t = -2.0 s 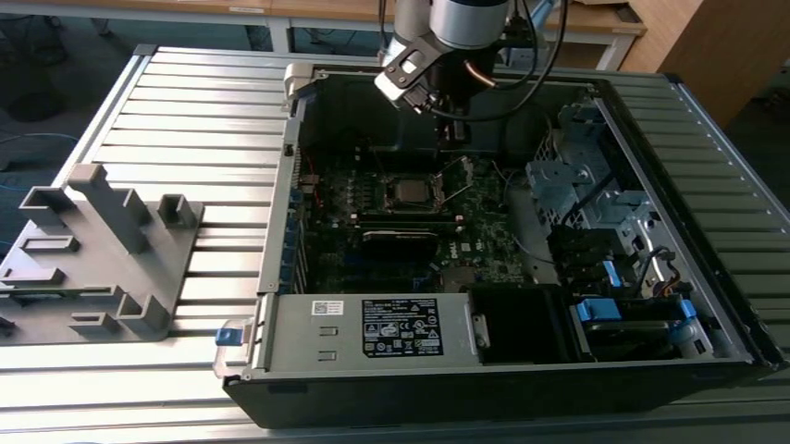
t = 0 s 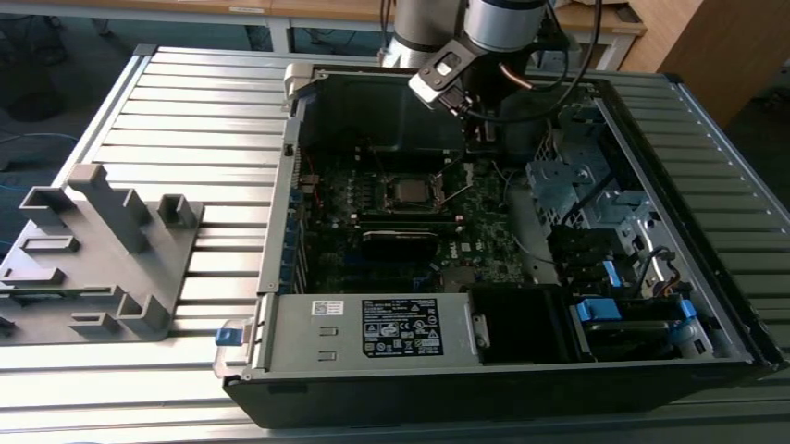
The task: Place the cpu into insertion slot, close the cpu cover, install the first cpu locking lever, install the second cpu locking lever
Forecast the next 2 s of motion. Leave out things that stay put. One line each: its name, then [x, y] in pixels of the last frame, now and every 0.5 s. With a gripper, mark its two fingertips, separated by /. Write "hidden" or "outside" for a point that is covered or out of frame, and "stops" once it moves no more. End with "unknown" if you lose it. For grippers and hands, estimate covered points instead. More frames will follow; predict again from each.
gripper: [468, 163]/[468, 162] [475, 163]/[475, 163] [481, 164]/[481, 164] stops

